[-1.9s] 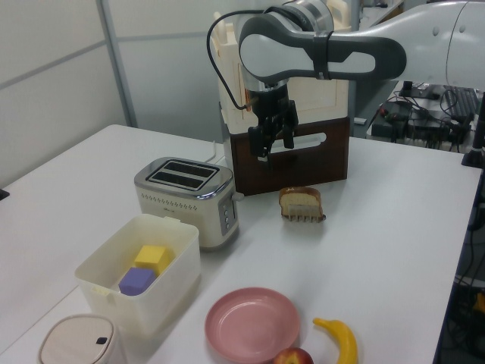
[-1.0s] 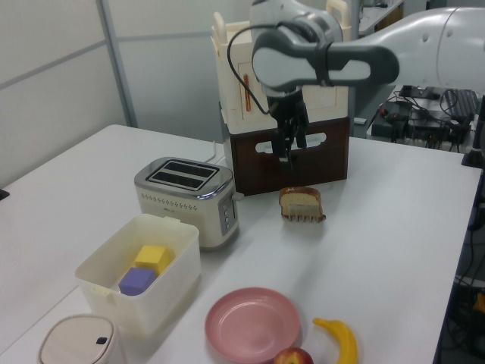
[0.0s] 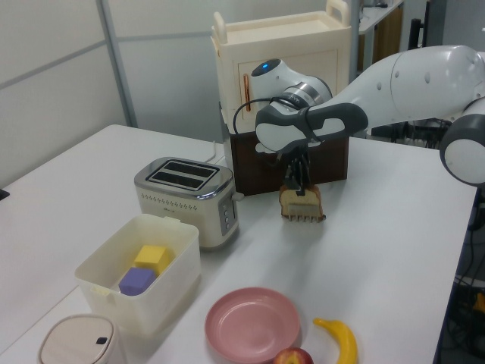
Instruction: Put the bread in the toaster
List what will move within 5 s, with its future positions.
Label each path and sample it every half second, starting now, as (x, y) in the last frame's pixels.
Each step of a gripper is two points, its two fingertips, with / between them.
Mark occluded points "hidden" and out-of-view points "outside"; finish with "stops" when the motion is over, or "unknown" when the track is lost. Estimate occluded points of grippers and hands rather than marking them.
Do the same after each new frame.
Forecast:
gripper: (307, 180)/(301, 194) (304, 177)/(297, 195) (302, 177)/(294, 199) (298, 181)/(290, 204) (289, 185)/(282, 202) (290, 181)/(282, 197) (311, 175)/(303, 195) (313, 190)/(307, 206) (314, 190)/(310, 203) (319, 192)/(315, 206) (321, 196)/(318, 205)

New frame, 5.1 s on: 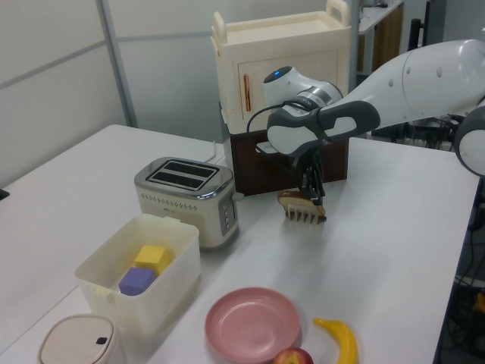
slice of bread: (302, 206) (302, 206) (302, 205) (302, 197) (289, 167) (247, 138) (205, 132) (175, 154) (179, 168) (182, 168) (174, 179)
gripper: (321, 195)/(318, 204) (319, 185)/(313, 205) (315, 191)/(311, 204) (314, 195)/(312, 199) (311, 158)/(310, 161) (274, 132)/(273, 134) (215, 126)/(214, 128) (190, 155)/(189, 157) (202, 174)/(200, 176) (208, 174)/(204, 179) (201, 160)/(196, 165)

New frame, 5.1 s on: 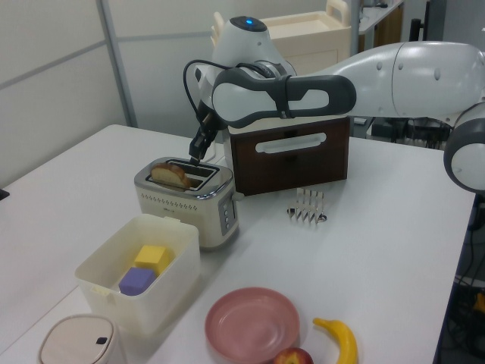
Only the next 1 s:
gripper: (199, 157)/(194, 163) (220, 164)/(206, 179) (261, 167)/(240, 185)

